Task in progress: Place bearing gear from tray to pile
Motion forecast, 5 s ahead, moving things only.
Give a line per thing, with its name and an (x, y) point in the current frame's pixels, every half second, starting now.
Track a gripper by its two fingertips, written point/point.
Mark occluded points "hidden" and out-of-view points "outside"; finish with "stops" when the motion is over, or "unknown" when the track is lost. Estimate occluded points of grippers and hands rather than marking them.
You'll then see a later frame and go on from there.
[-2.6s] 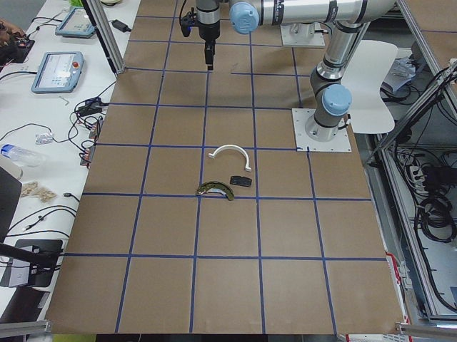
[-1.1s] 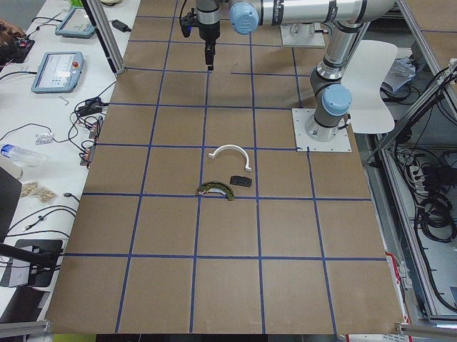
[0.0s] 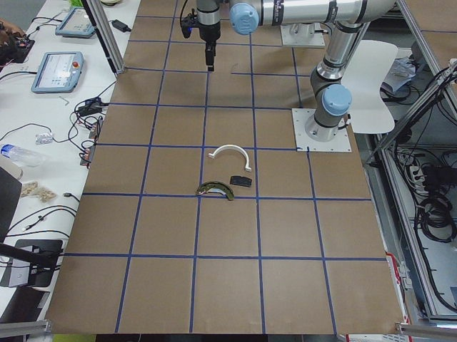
robot's left gripper: (212, 72)/(213, 58) (211, 72)/(213, 58) (212, 72)/(213, 58) (212, 73)/(214, 59) (213, 73)/(215, 59) (213, 73)/(215, 59) (213, 73)/(214, 59) (208, 74)/(209, 60) (198, 68)/(199, 54) (194, 66)/(196, 53) (196, 67)/(199, 55)
robot's right gripper: outside outside outside (193, 6)/(191, 4) (198, 35)/(197, 33) (205, 63)/(204, 61) (206, 66)/(204, 60) (201, 37)/(200, 29) outside outside outside

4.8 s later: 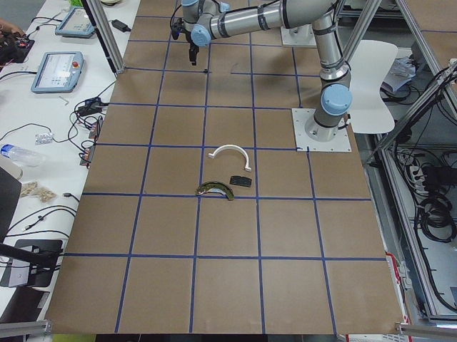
small black bearing gear: (206, 71) (206, 71) (206, 71) (206, 71) (206, 71) (205, 70) (195, 69) (187, 71) (185, 98) (184, 125) (194, 147)
robot's left gripper: (195, 66)/(197, 54) (197, 70)/(200, 58) (200, 73)/(203, 62) (202, 75)/(205, 64) (203, 76)/(206, 67) (205, 74)/(206, 71) (202, 72)/(203, 69) (186, 73)/(187, 70) (177, 96)/(178, 93) (182, 130)/(183, 126) (195, 151)/(195, 147)

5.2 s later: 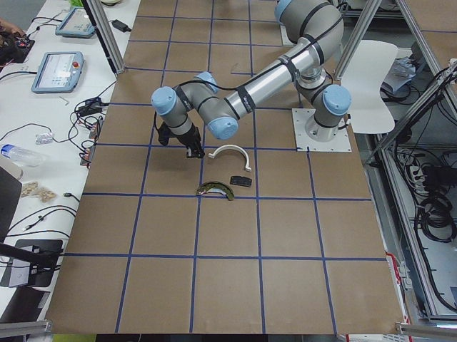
small black bearing gear: (201, 155) (210, 158) (219, 162) (224, 165) stops
small black bearing gear: hidden hidden (208, 1) (209, 17) (210, 42) (209, 60) (209, 69) stops
robot's left gripper: (202, 158)/(202, 153) (215, 163)/(216, 158) (221, 164)/(222, 160) (224, 167)/(224, 163) (223, 167)/(223, 162) (222, 168)/(222, 159) (198, 157)/(201, 141) (179, 115)/(183, 100) (183, 80)/(186, 66) (193, 68)/(196, 56) (200, 67)/(203, 56)
robot's right gripper: outside outside outside (211, 20)/(212, 17) (211, 53)/(212, 51) (207, 64)/(209, 61) (199, 56)/(203, 48) (184, 18)/(188, 9) outside outside outside

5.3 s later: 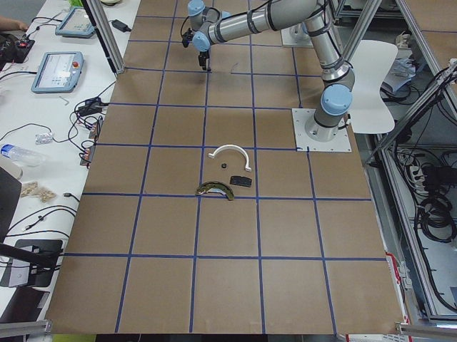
small black bearing gear: (209, 69) (209, 69) (209, 69) (205, 70) (197, 73) (190, 77) (195, 109) (201, 141) (206, 157) (212, 163) (218, 169)
robot's left gripper: (205, 70)/(207, 59) (208, 72)/(211, 63) (209, 73)/(211, 66) (210, 71)/(210, 69) (205, 72)/(205, 69) (190, 80)/(191, 77) (185, 114)/(186, 110) (197, 147)/(198, 142) (209, 167)/(211, 162) (217, 169)/(218, 164) (220, 170)/(221, 166)

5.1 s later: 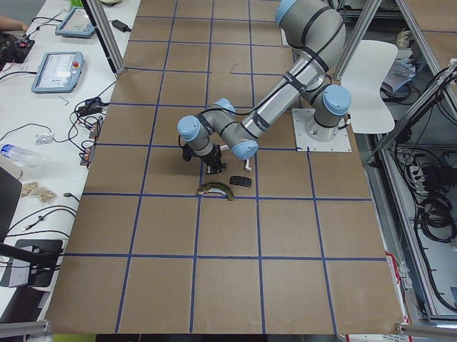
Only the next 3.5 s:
robot's left gripper: (220, 171)/(221, 166) (221, 173)/(222, 168) (222, 172)/(223, 167) (222, 174)/(224, 163) (207, 169)/(211, 153) (188, 115)/(190, 98) (188, 60)/(191, 44) (203, 50)/(203, 35)

